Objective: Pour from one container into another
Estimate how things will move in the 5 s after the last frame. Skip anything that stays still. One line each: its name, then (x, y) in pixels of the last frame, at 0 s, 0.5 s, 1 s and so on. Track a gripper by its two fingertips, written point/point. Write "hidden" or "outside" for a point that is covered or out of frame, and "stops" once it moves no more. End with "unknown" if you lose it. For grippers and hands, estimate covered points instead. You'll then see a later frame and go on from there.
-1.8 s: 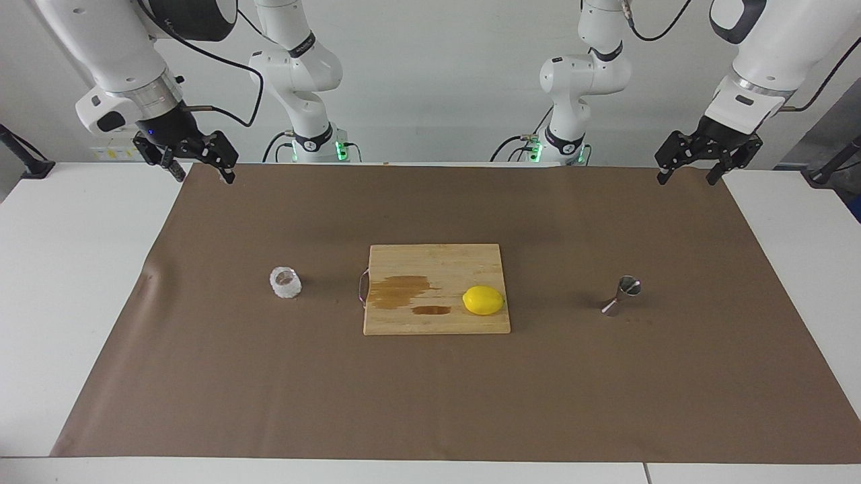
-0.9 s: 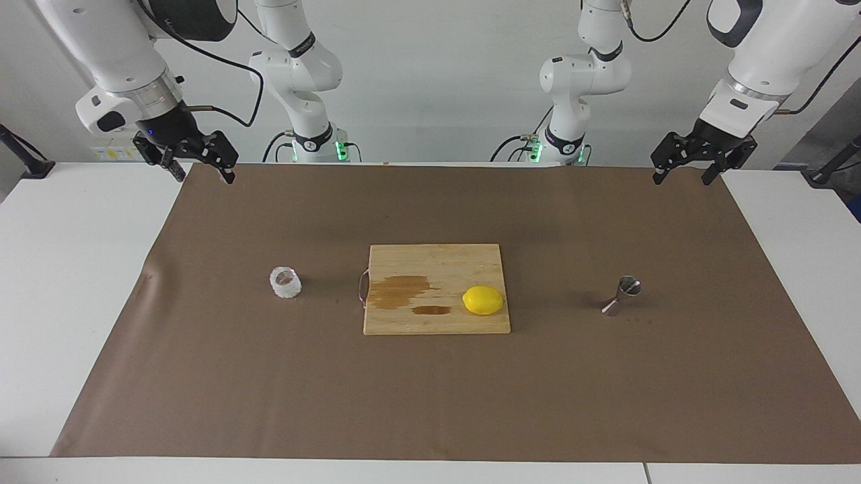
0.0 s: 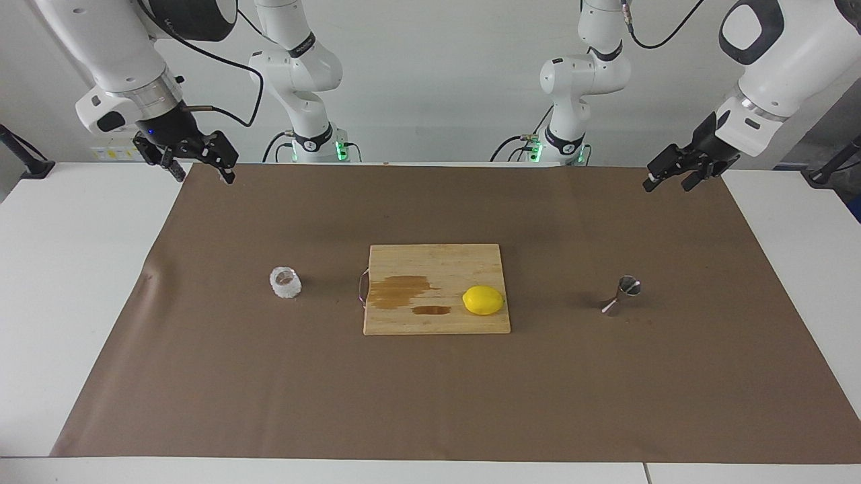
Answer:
robot's left gripper: (650, 188)/(685, 187) (632, 228)/(649, 213) (616, 237)/(624, 208) (607, 243)/(615, 214) (601, 225)/(615, 200) (608, 229)/(621, 203) (628, 258)/(632, 228) (647, 285)/(643, 252) (656, 296)/(649, 263) (650, 303)/(644, 269) (638, 305)/(636, 271)

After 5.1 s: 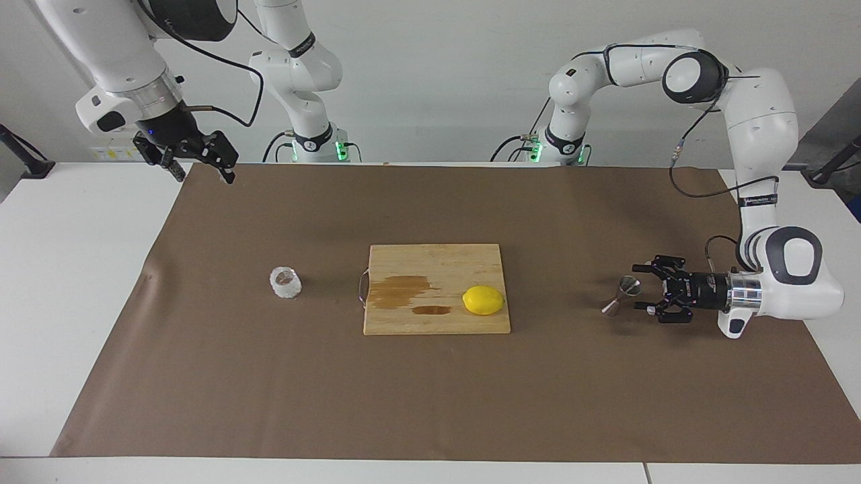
metal jigger: (620, 296) (620, 296) (620, 296) (620, 296) (620, 296) (620, 296) (620, 296) (621, 295) (620, 294) (605, 288) (572, 282)
robot's left gripper: (636, 305)/(634, 271) (627, 302)/(626, 269) (623, 300)/(623, 266) (624, 299)/(625, 265) (624, 298)/(624, 266) (624, 301)/(624, 271) (624, 302)/(623, 274) (622, 297)/(621, 279) (623, 296)/(622, 279) (609, 289)/(608, 272) (577, 280)/(579, 263)

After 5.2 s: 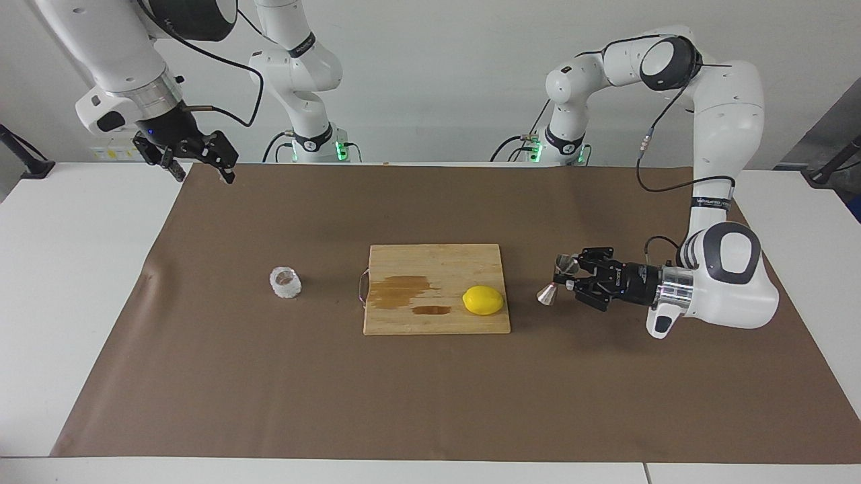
metal jigger: (557, 280) (510, 276) (462, 273) (428, 272) (406, 264) (411, 258) (420, 259) stops
robot's left gripper: (558, 278)/(561, 261) (509, 272)/(513, 255) (456, 272)/(460, 254) (420, 273)/(425, 256) (398, 265)/(402, 247) (406, 259)/(409, 242) (414, 263)/(415, 246) (418, 269)/(416, 252) (417, 268)/(415, 251) (421, 271)/(417, 248) (425, 275)/(420, 243)

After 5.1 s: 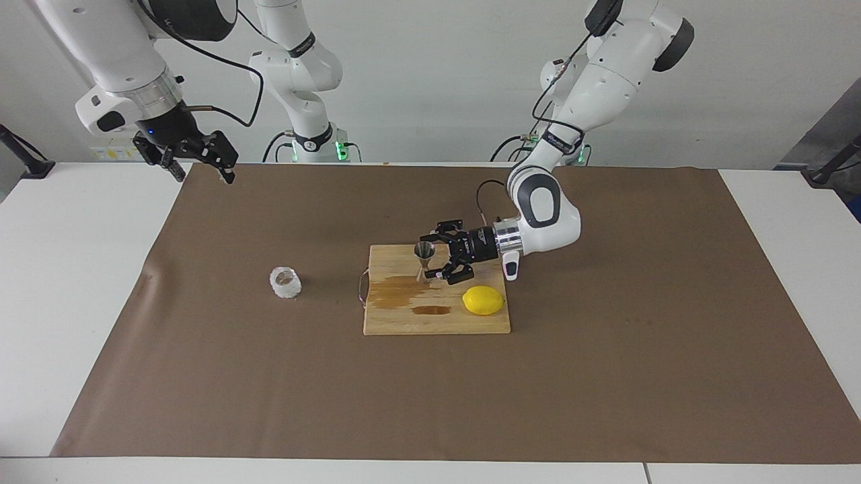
small clear glass cup: (285, 282) (285, 282) (285, 282) (285, 282) (285, 282) (285, 282) (285, 282) (285, 282) (291, 281) (320, 274) (365, 257)
robot's left gripper: (427, 276)/(421, 244) (434, 270)/(428, 238) (447, 249)/(440, 214) (468, 234)/(467, 208) (496, 241)/(509, 223) (521, 230)/(549, 219) (571, 222)/(608, 220) (616, 186)/(658, 186) (645, 158)/(690, 156) stops
robot's right gripper: (184, 178)/(230, 180) (187, 175)/(234, 174) (189, 195)/(233, 173) (198, 227)/(224, 195) (241, 273)/(255, 239) (268, 288)/(279, 255) (283, 297)/(292, 265) (286, 300)/(294, 270) (291, 295)/(296, 277) (325, 291)/(329, 272) (368, 272)/(373, 253)

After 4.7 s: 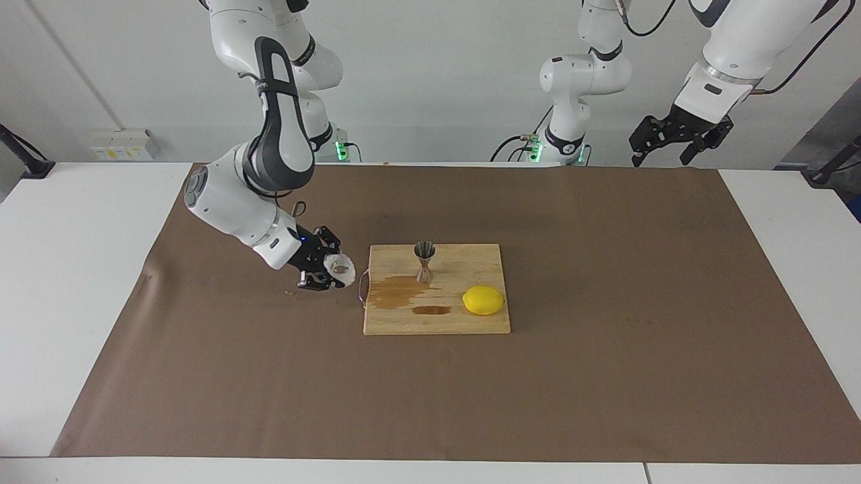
small clear glass cup: (339, 269) (381, 250) (397, 242) (401, 240) (402, 239) (402, 240) (404, 242) (406, 243) (406, 243) (405, 246) (361, 255)
robot's left gripper: (639, 162)/(683, 160) (638, 159)/(682, 157) (640, 160)/(685, 160) (641, 168)/(686, 169) (649, 174)/(694, 175) (651, 179)/(696, 180) (653, 177)/(698, 177) (639, 159)/(682, 158) (637, 152)/(679, 151) (649, 168)/(693, 168) (657, 175)/(702, 174)
robot's right gripper: (343, 285)/(347, 266) (383, 266)/(387, 246) (391, 261)/(395, 243) (396, 258)/(399, 241) (397, 258)/(399, 241) (397, 258)/(399, 241) (402, 258)/(403, 241) (402, 260)/(403, 243) (402, 261)/(404, 245) (403, 264)/(406, 247) (373, 276)/(376, 257)

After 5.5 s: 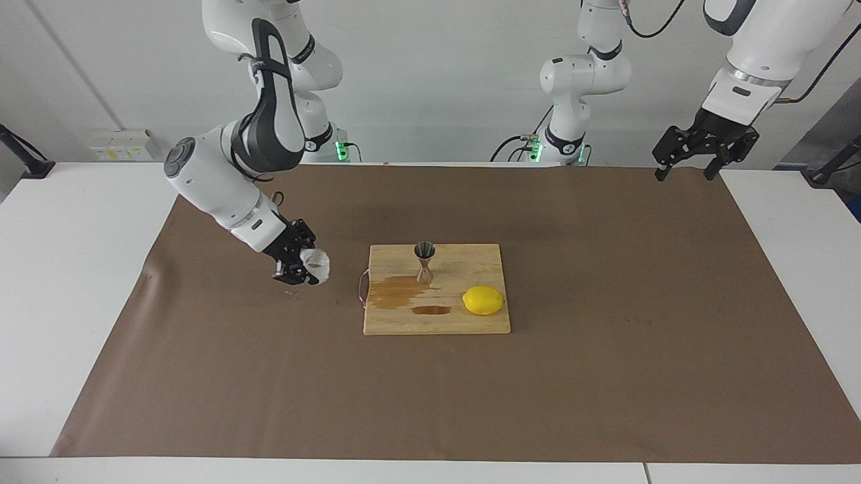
small clear glass cup: (315, 265) (285, 264) (286, 274) stops
robot's right gripper: (319, 282)/(323, 263) (289, 279)/(294, 261) (290, 287)/(294, 271) (288, 293)/(294, 268) (284, 286)/(294, 254) (277, 274)/(295, 242) (264, 267)/(292, 241) (245, 224)/(285, 213) (210, 179)/(256, 178) (184, 162)/(232, 162) (183, 167)/(231, 168)

